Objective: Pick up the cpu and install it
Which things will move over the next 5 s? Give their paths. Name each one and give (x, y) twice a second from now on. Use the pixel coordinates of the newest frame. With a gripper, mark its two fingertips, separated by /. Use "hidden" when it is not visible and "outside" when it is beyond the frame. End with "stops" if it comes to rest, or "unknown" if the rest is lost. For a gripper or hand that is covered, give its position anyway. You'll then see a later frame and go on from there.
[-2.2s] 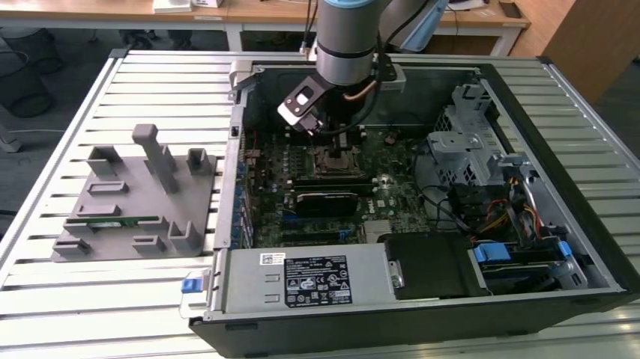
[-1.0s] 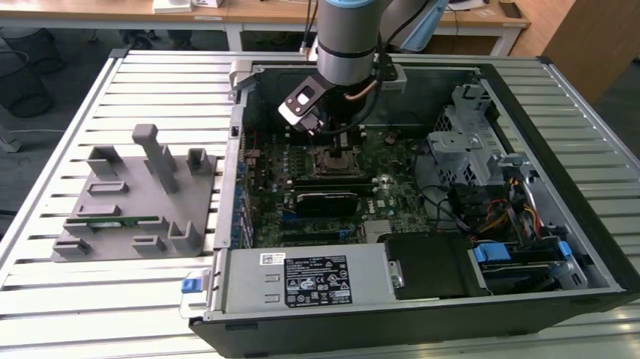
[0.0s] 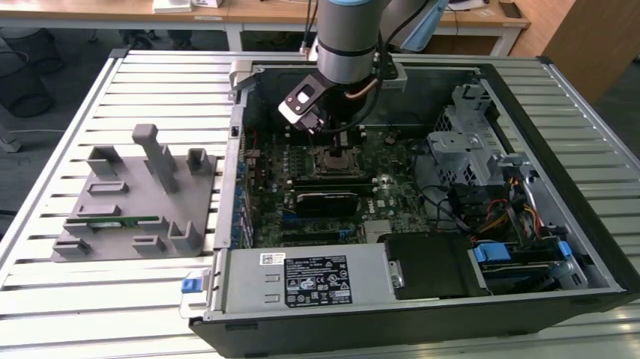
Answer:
gripper: (334, 158)/(334, 158) (334, 157)/(334, 157) (334, 157)/(334, 156) (334, 156)/(334, 155) (334, 155)/(334, 155) (334, 155)/(334, 154) (335, 153)/(335, 153) (335, 151)/(335, 151) (335, 148)/(335, 148) stops

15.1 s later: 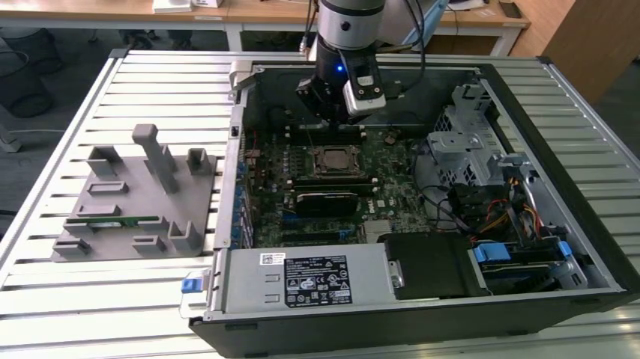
gripper: (332, 139)/(332, 139) (332, 139)/(331, 139) (331, 139)/(331, 139) (331, 140)/(331, 140) (331, 140)/(331, 140) (323, 140)/(323, 140) (319, 140)/(318, 140) (315, 139)/(314, 139) (308, 138)/(308, 138) (305, 135)/(305, 135) (301, 134)/(301, 134)

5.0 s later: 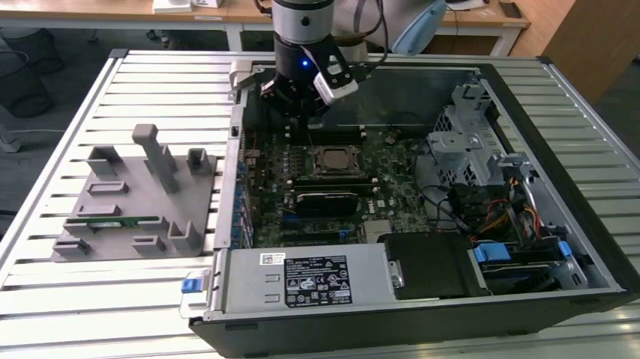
thin metal CPU socket lever: (309, 139) (309, 139) (309, 139) (309, 139) (309, 139) (311, 138) (317, 138) (323, 138) (326, 138) stops
gripper: (301, 134)/(301, 134) (298, 133)/(298, 133) (297, 130)/(296, 130) (296, 127)/(296, 127) (299, 127)/(299, 127) (302, 127)/(302, 127) (309, 127)/(309, 127) (317, 127)/(317, 127) stops

